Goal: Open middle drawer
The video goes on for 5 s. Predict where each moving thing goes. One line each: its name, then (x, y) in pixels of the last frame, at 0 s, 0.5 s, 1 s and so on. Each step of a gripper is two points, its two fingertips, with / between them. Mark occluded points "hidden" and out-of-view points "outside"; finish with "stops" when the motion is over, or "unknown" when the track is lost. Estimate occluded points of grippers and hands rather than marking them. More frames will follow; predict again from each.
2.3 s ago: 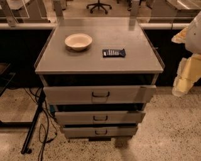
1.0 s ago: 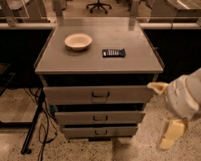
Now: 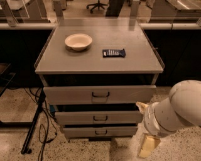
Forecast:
robot gripper: (136, 103)/(142, 157) (130, 104)/(135, 152) (128, 106)/(130, 149) (129, 108)/(129, 147) (130, 108)/(128, 146) (130, 108)/(127, 143) (129, 108)/(125, 141) (124, 106)/(120, 137) (122, 105)/(118, 135) (121, 105)/(117, 133) (121, 106)/(116, 130)

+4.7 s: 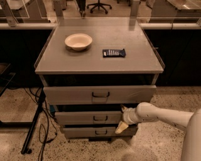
gray drawer with black handle: (100, 114) (100, 115) (100, 116) (100, 118) (100, 118) (100, 118) (100, 118) (100, 118) (100, 119) (100, 121) (99, 123)
robot gripper: (121, 105)/(117, 132) (120, 107)/(116, 127) (118, 110)/(116, 119) (118, 113)/(116, 121) (117, 114)/(116, 121) (117, 113)/(116, 121) (117, 113)/(116, 121) (119, 109)/(116, 126) (121, 112)/(118, 129) (121, 119)/(120, 130) (121, 123)/(120, 132)

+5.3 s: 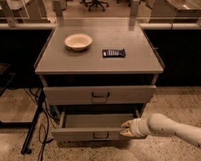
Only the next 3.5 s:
robot gripper: (121, 126)/(120, 133) (121, 126)/(120, 132) (122, 119)/(119, 137) (121, 124)/(120, 133) (120, 129)/(120, 135) (126, 135)/(126, 138) (130, 137)/(129, 140) (129, 137)/(129, 140)

